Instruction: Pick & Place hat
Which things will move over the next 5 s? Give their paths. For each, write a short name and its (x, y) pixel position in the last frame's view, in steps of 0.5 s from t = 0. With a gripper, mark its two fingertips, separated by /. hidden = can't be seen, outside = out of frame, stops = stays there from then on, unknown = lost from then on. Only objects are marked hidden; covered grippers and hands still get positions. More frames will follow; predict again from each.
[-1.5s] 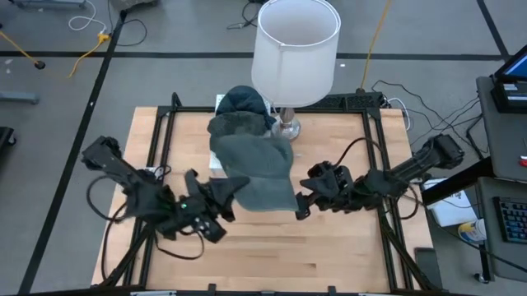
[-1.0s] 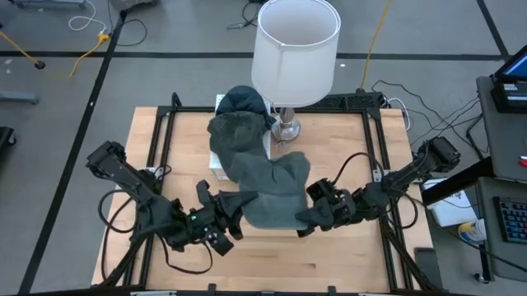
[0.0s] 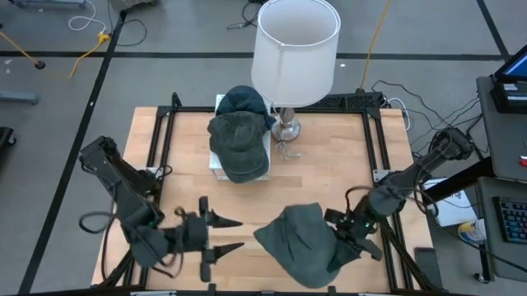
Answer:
gray-green baseball cap: (300, 244) (295, 246) (290, 247) (288, 247) (284, 248) (269, 241) (245, 222) (239, 199) (237, 165) (239, 150) (239, 146)
robot's left gripper: (242, 225)/(244, 244) (242, 225)/(240, 239) (259, 199)/(259, 208) (280, 213)/(278, 221) (272, 232)/(269, 236) (263, 237)/(262, 237) (239, 218)/(239, 219) (236, 203)/(236, 203) (228, 160)/(228, 160) (227, 135)/(227, 135) (230, 120)/(230, 120)
robot's right gripper: (325, 269)/(325, 269) (319, 268)/(319, 268) (311, 277)/(311, 277) (308, 277)/(307, 277) (307, 276)/(306, 275) (316, 283)/(313, 280) (331, 278)/(328, 273) (329, 231)/(327, 225) (331, 221)/(330, 215) (324, 207)/(323, 202) (320, 200)/(319, 195)

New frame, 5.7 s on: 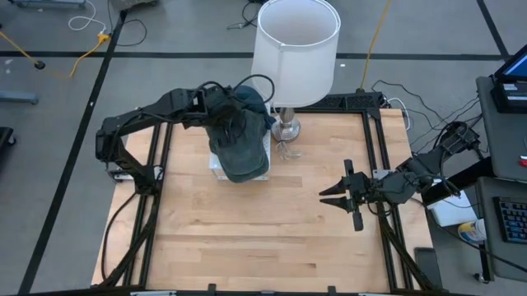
robot's left gripper: (231, 116)/(232, 119) (229, 109)/(233, 124) (217, 101)/(225, 119) (189, 100)/(196, 118) (196, 123)/(198, 143) (209, 150)/(208, 169) (208, 154)/(209, 171) (209, 165)/(208, 183) (204, 163)/(202, 180) (202, 166)/(199, 182) (206, 171)/(202, 186)
robot's right gripper: (319, 199)/(319, 194) (319, 199)/(319, 195) (319, 198)/(319, 193) (315, 200)/(315, 195) (312, 205)/(312, 200) (319, 200)/(319, 196) (325, 197)/(325, 193) (328, 201)/(327, 197) (332, 195)/(331, 191) (335, 192)/(334, 188) (334, 190)/(334, 186)

